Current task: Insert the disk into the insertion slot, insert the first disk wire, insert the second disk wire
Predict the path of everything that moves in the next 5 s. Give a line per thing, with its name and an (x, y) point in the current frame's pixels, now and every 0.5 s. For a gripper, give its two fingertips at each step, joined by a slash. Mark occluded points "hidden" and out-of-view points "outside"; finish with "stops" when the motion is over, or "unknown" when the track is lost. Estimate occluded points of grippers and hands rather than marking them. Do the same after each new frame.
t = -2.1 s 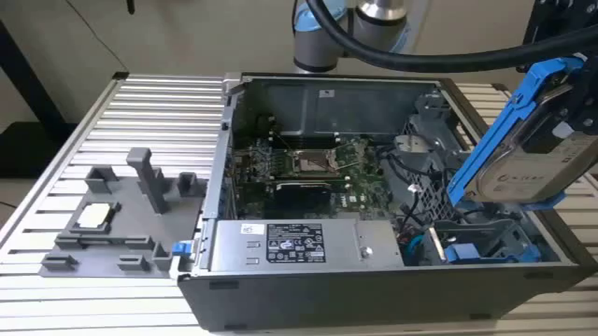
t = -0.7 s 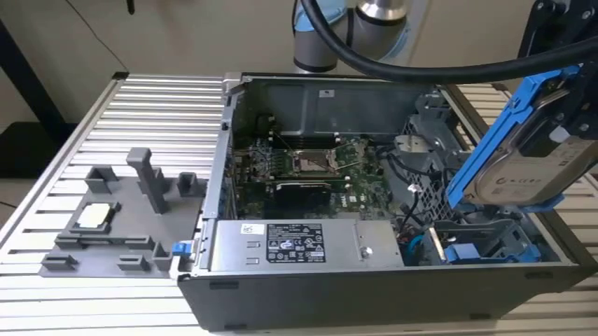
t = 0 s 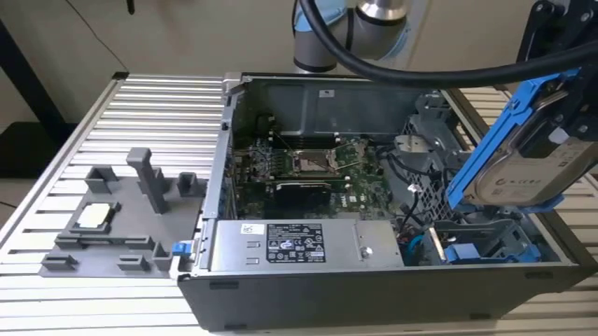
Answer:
hard disk in blue caddy: (540, 143) (539, 143) (539, 145) (538, 146) (538, 146) (537, 147) (536, 149) (533, 152) (530, 157) (528, 160) (526, 163)
gripper: (516, 136)/(531, 153) (516, 136)/(531, 153) (515, 138)/(530, 155) (515, 139)/(530, 156) (514, 140)/(528, 157) (513, 140)/(528, 158) (513, 141)/(528, 158) (510, 147)/(524, 164) (507, 151)/(521, 168) (506, 153)/(519, 171) (506, 157)/(520, 174)

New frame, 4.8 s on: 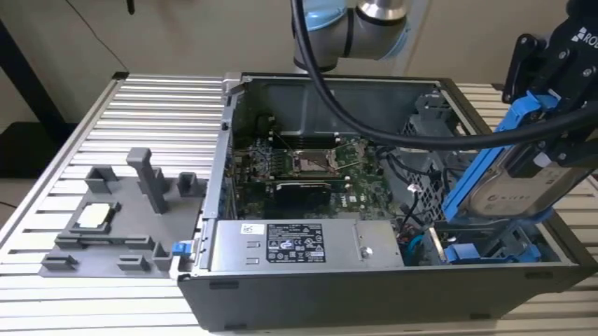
hard disk in blue caddy: (527, 161) (524, 166) (522, 171) (519, 175) (516, 178) (514, 182) (512, 185) (510, 188) (509, 189) (507, 193) (505, 196)
gripper: (506, 155)/(519, 172) (506, 159)/(520, 176) (504, 164)/(517, 181) (500, 166)/(512, 184) (499, 170)/(511, 187) (497, 172)/(510, 189) (496, 174)/(509, 191) (495, 177)/(507, 194) (495, 179)/(507, 196) (493, 181)/(505, 198) (491, 184)/(503, 201)

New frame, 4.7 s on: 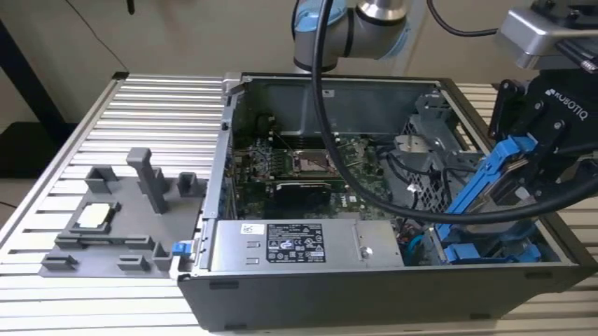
hard disk in blue caddy: (506, 194) (504, 198) (501, 202) (498, 207) (495, 213) (491, 218) (488, 224) (484, 229) (480, 235) (478, 238) (477, 241)
gripper: (492, 182)/(504, 199) (490, 185)/(502, 202) (487, 190)/(499, 206) (484, 195)/(495, 211) (481, 199)/(491, 216) (477, 204)/(488, 221) (474, 209)/(484, 225) (472, 211)/(482, 227) (472, 211)/(482, 228) (471, 208)/(484, 230) (477, 200)/(490, 223)

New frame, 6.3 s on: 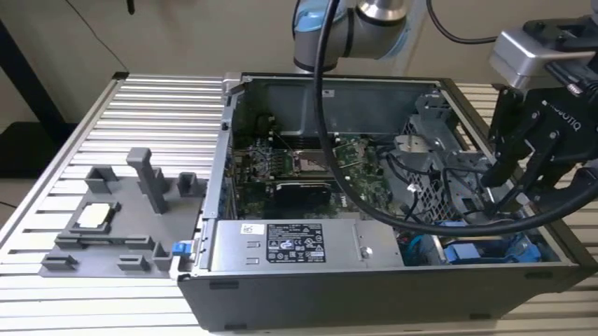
gripper: (491, 183)/(507, 205) (503, 180)/(519, 203) (506, 175)/(523, 197) (499, 169)/(514, 189) (496, 167)/(511, 187) stops

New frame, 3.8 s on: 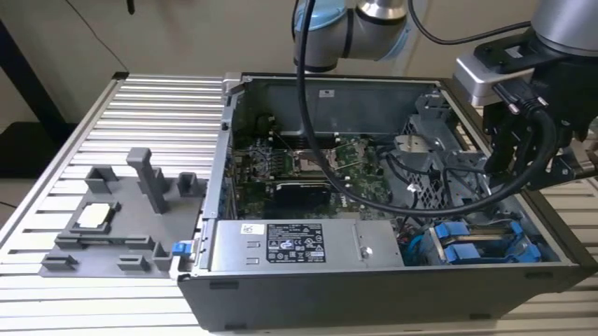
gripper: (494, 169)/(510, 189) (495, 169)/(510, 189) (494, 169)/(510, 189) (494, 170)/(509, 190) (494, 170)/(509, 189) (499, 177)/(504, 183) (499, 177)/(504, 183) (499, 177)/(504, 183) (498, 178)/(503, 184) (499, 180)/(503, 186) (502, 183)/(507, 189)

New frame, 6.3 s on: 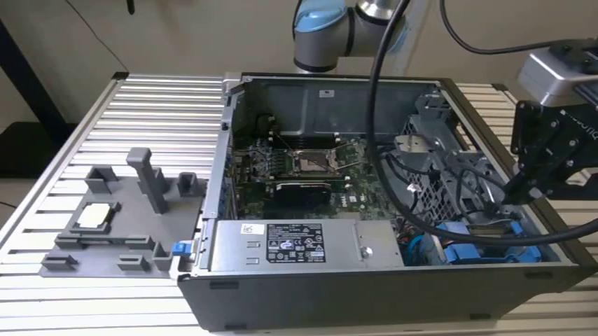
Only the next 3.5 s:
gripper: (514, 191)/(518, 198) (512, 192)/(517, 198) (510, 193)/(514, 199) (508, 195)/(512, 201) (506, 197)/(510, 203) (506, 199)/(510, 205) stops

